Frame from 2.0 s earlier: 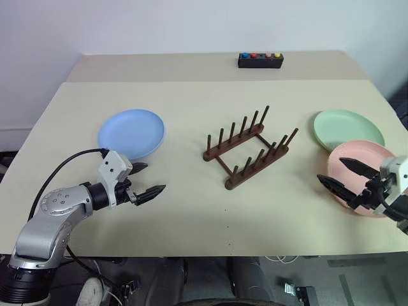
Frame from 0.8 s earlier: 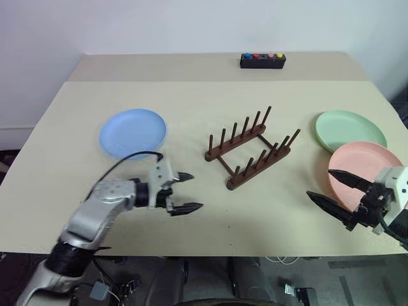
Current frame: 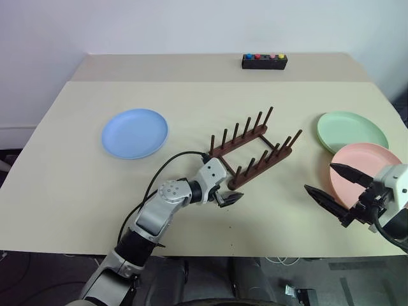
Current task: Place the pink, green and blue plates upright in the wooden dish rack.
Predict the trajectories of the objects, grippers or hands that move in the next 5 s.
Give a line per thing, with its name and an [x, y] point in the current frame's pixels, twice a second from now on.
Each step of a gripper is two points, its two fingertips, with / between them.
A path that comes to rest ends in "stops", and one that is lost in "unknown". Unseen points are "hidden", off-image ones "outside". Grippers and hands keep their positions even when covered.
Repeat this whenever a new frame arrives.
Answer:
wooden dish rack: [252, 152] [255, 159] [260, 177] [271, 179] [274, 179] [274, 179] [274, 179] [274, 167] [276, 160] [275, 159] [275, 153]
left gripper: [228, 172]/[244, 194] [230, 184]/[235, 191] [226, 194]/[229, 207] [235, 193]/[237, 212] [232, 197]/[235, 216] [228, 219]/[229, 223] [233, 209]/[234, 212] [235, 195]/[236, 197] [233, 183]/[235, 185] [233, 185]/[234, 188] [237, 178]/[238, 180]
right gripper: [304, 185]/[330, 164] [306, 185]/[332, 163] [312, 190]/[336, 168] [315, 192]/[340, 170] [325, 204]/[346, 186] [316, 229]/[319, 225] [306, 211]/[308, 209] [296, 189]/[298, 186] [294, 185]/[297, 182] [308, 190]/[310, 188] [306, 179]/[308, 177]

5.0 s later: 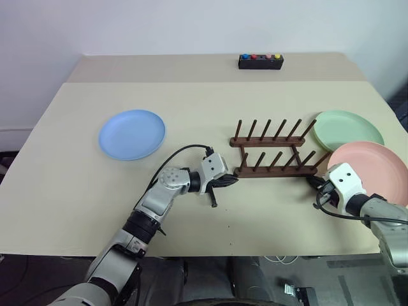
pink plate: [369, 178] [372, 181] [371, 182] [371, 184] [368, 182] [363, 169] [381, 144] [380, 60] [325, 108] [353, 133] [354, 127]
left gripper: [237, 177]/[238, 180] [237, 171]/[237, 173] [231, 175]/[232, 178] [226, 180]/[227, 182] [226, 182]/[226, 185] [226, 182]/[227, 184] [228, 183]/[228, 186] [230, 182]/[231, 184] [214, 182]/[215, 184] stops
right gripper: [305, 178]/[308, 177] [303, 172]/[306, 170] [311, 183]/[325, 174] [319, 194]/[344, 177] [323, 199]/[347, 184] [338, 196]/[344, 192] [356, 176]/[361, 172] [365, 106]/[368, 102] [357, 78]/[362, 73] [353, 111]/[358, 106] [350, 159]/[381, 137]

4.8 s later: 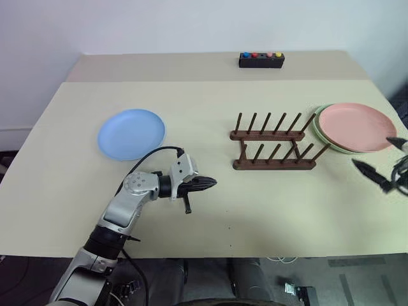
pink plate: [357, 128] [349, 126] [350, 127] [371, 134] [370, 140] [362, 146] [355, 152] [360, 153] [365, 154] [370, 154] [377, 137]
green plate: [348, 130] [348, 130] [349, 129] [369, 137] [368, 143] [361, 149] [354, 155] [359, 156] [364, 156] [368, 157] [369, 158]
right gripper: [352, 159]/[386, 138] [346, 159]/[373, 135] [339, 153]/[346, 147] [353, 165]/[359, 160] [350, 167]/[360, 160] [343, 167]/[358, 156] [335, 168]/[355, 152] [333, 168]/[346, 157] [335, 166]/[343, 160] [339, 163]/[343, 159] [350, 147]/[354, 144]

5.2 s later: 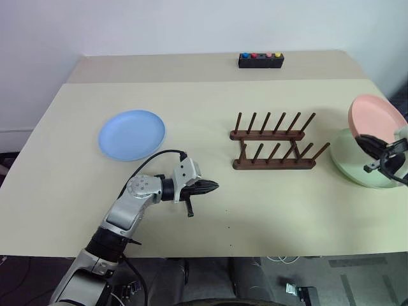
pink plate: [380, 127] [361, 46] [337, 69] [333, 82] [332, 87] [331, 91] [331, 93] [331, 100] [331, 108] [331, 116] [329, 126]
left gripper: [218, 184]/[219, 187] [220, 180]/[221, 183] [221, 176]/[221, 178] [221, 168]/[221, 171] [220, 168]/[220, 171] [219, 169]/[219, 171] [219, 169]/[219, 171] [219, 170]/[219, 172] [220, 171]/[220, 173] stops
right gripper: [355, 138]/[360, 135] [366, 49]/[374, 45] [352, 62]/[359, 61] [349, 72]/[355, 72] [349, 77]/[355, 78] [348, 83]/[354, 83] [347, 88]/[354, 89] [350, 94]/[356, 95] [353, 100]/[359, 100] [359, 107]/[365, 108] [377, 122]/[388, 123]

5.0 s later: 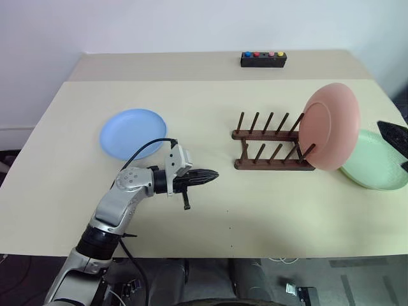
green plate: [369, 159] [371, 159] [373, 159] [399, 134] [405, 19] [315, 41] [296, 68] [300, 90] [301, 101] [298, 112] [294, 122]
left gripper: [219, 173]/[219, 176] [223, 177]/[223, 180] [229, 183]/[229, 185] [233, 184]/[233, 187] [228, 173]/[228, 175] [217, 172]/[217, 174] stops
right gripper: [377, 122]/[388, 123] [370, 156]/[382, 151] [357, 175]/[364, 170] [390, 163]/[395, 159] [395, 54]/[401, 52] [311, 63]/[328, 60] [297, 78]/[312, 76] [304, 94]/[316, 93] [306, 103]/[318, 103] [304, 108]/[317, 108] [306, 119]/[319, 115]

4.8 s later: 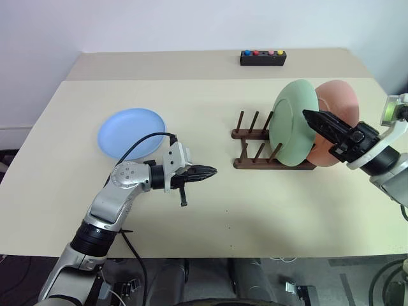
blue plate: [132, 134] [132, 134] [132, 134] [132, 134] [133, 133] [155, 121] [204, 85] [256, 50] [268, 57] [270, 60] [273, 29]
left gripper: [217, 170]/[217, 172] [216, 168]/[216, 171] [140, 112]/[157, 123] [106, 114]/[125, 125] [101, 127]/[111, 131] [123, 117]/[127, 115] [164, 78]/[167, 75] [206, 40]/[208, 36] [217, 46]/[219, 43] [168, 25]/[185, 18] [156, 73]/[180, 79]
right gripper: [303, 111]/[317, 110] [310, 130]/[322, 122] [311, 147]/[323, 128] [288, 167]/[296, 144] [276, 175]/[282, 150] [275, 161]/[284, 137] [269, 138]/[279, 113] [258, 118]/[265, 93] [253, 118]/[254, 106] [250, 117]/[248, 110] [247, 67]/[256, 59]

